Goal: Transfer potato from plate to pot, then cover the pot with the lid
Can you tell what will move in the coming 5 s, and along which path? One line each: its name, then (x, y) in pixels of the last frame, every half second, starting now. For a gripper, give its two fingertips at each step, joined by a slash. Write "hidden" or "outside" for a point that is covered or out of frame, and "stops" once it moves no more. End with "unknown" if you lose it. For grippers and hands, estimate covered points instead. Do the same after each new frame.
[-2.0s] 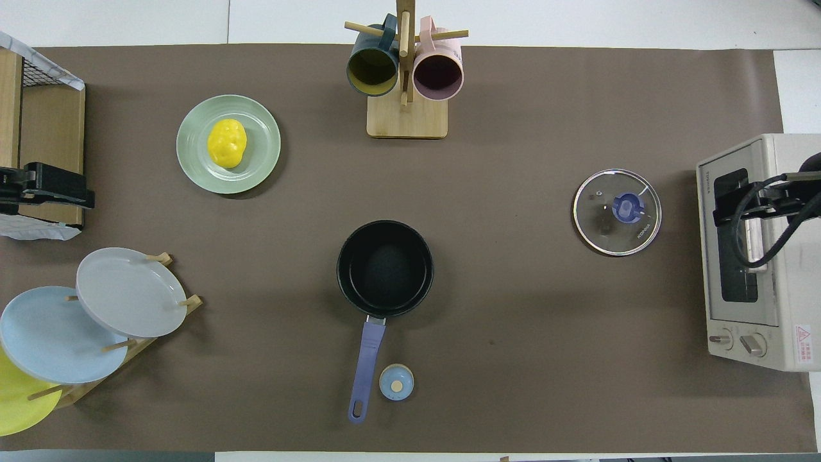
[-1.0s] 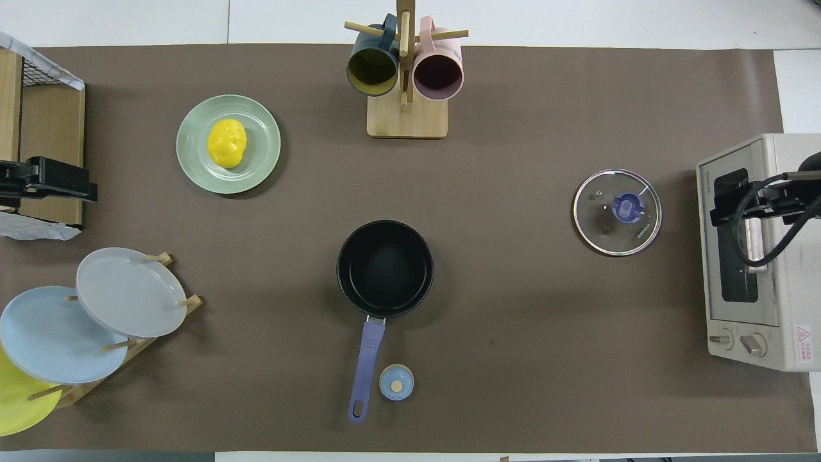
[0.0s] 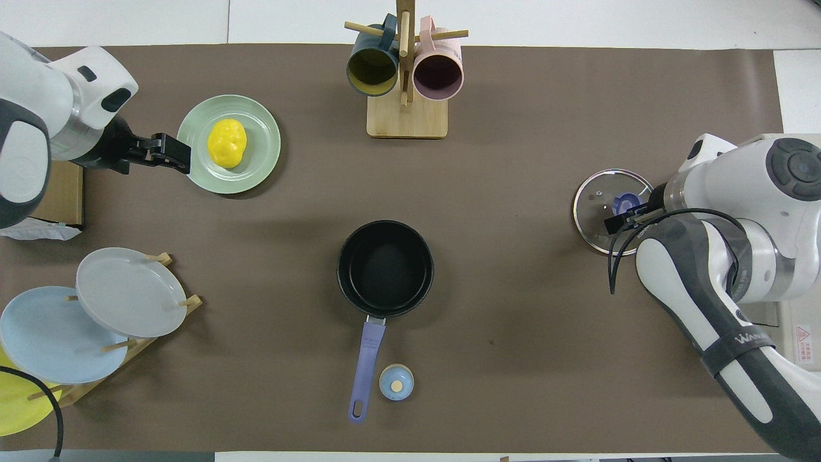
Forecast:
yellow potato: (227, 142) (227, 142) (227, 142) (227, 142) (227, 142) (227, 142) (227, 142) (228, 142) (226, 140) (200, 140) (169, 170)
glass lid with blue knob: (617, 212) (617, 212) (617, 212) (617, 212) (617, 212) (617, 210) (617, 208) (617, 201) (628, 192) (644, 184) (643, 189)
robot's left gripper: (184, 164)/(127, 165) (215, 152)/(166, 153) (232, 145)/(186, 146) (242, 145)/(197, 146) (244, 142)/(200, 142) (250, 140)/(206, 140) (249, 139)/(205, 138) (248, 142)/(207, 140) (244, 142)/(213, 140) (218, 137)/(183, 137) (192, 164)/(153, 165)
robot's right gripper: (655, 208)/(610, 224) (646, 207)/(604, 225) (648, 206)/(607, 223) (645, 206)/(609, 221) (646, 203)/(610, 218) (641, 204)/(612, 216) (640, 204)/(612, 216) (639, 192)/(609, 206) (650, 183)/(619, 198) (679, 168)/(645, 186) (673, 174)/(639, 192)

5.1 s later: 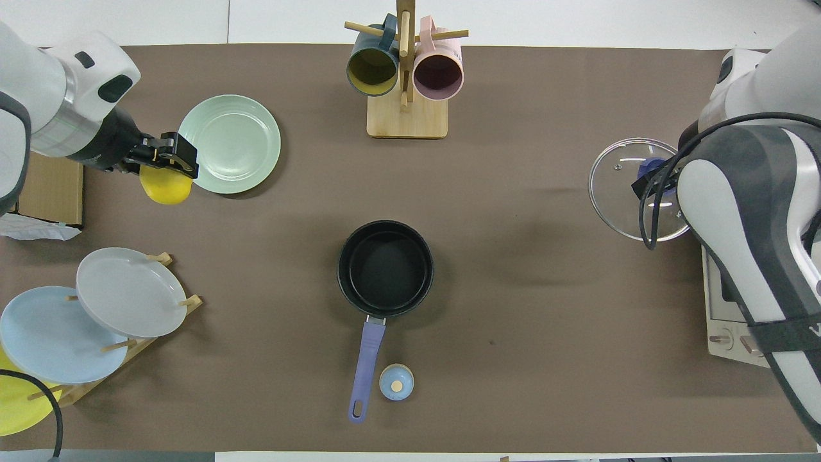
yellow potato: (166, 175) (189, 211) (272, 244) (367, 275) (380, 278) (384, 280) (386, 282) hidden hidden (389, 285) (389, 285)
glass lid with blue knob: (643, 190) (636, 189) (634, 189) (634, 189) (634, 189) (634, 189) (634, 189) (634, 189) (634, 189) (633, 189) (613, 191)
robot's left gripper: (190, 169)/(150, 170) (212, 206)/(169, 209) (293, 239)/(252, 242) (385, 267)/(348, 270) (399, 271)/(364, 273) (400, 273)/(366, 275) (403, 276)/(371, 276) (407, 283)/(375, 282) (409, 280)/(368, 279) (385, 257)/(333, 258) (273, 205)/(214, 212)
robot's right gripper: (674, 174)/(639, 192) (667, 173)/(631, 190) (667, 174)/(631, 191) (666, 174)/(630, 191) (666, 174)/(630, 190) (666, 174)/(630, 190) (666, 174)/(630, 190) (666, 174)/(630, 190) (666, 174)/(630, 190) (666, 174)/(630, 190) (649, 175)/(612, 191)

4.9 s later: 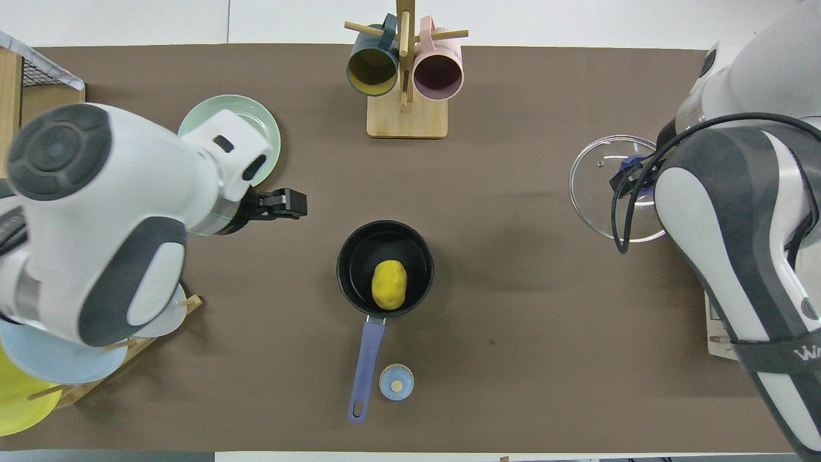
glass lid with blue knob: (625, 189) (529, 210) (409, 244) (394, 256) (385, 257) (379, 266) (380, 269) stops
robot's left gripper: (296, 210)/(237, 216) (127, 191)/(59, 196) (83, 196)/(15, 201) (85, 227)/(13, 232) (97, 225)/(25, 229) (104, 214)/(32, 217) stops
robot's right gripper: (657, 174)/(620, 190) (558, 197)/(517, 210) (426, 241)/(386, 252) (409, 256)/(372, 267) (409, 252)/(374, 264) (392, 267)/(358, 278) (396, 267)/(362, 278) (399, 266)/(366, 277) (400, 266)/(366, 278) (401, 265)/(368, 278) (415, 260)/(367, 276)

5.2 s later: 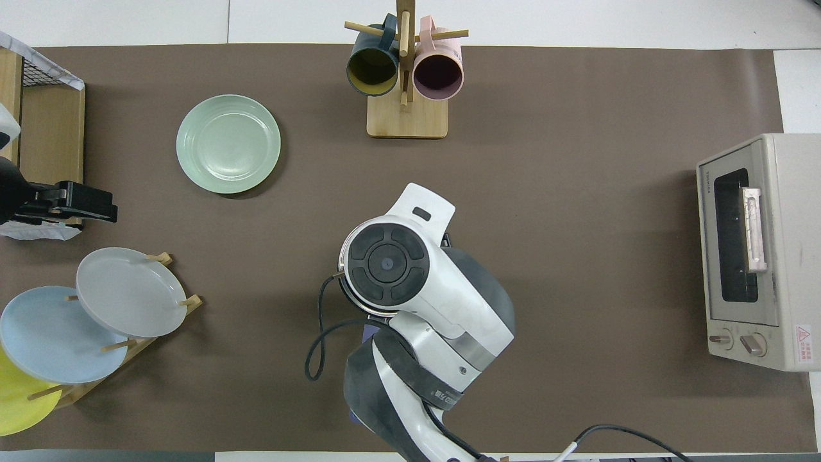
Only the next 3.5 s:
robot's right gripper: (427, 246)/(375, 260) (537, 209)/(471, 215) (666, 222)/(592, 227) (734, 205)/(662, 212) (739, 203)/(667, 207) (761, 212)/(688, 214) stops

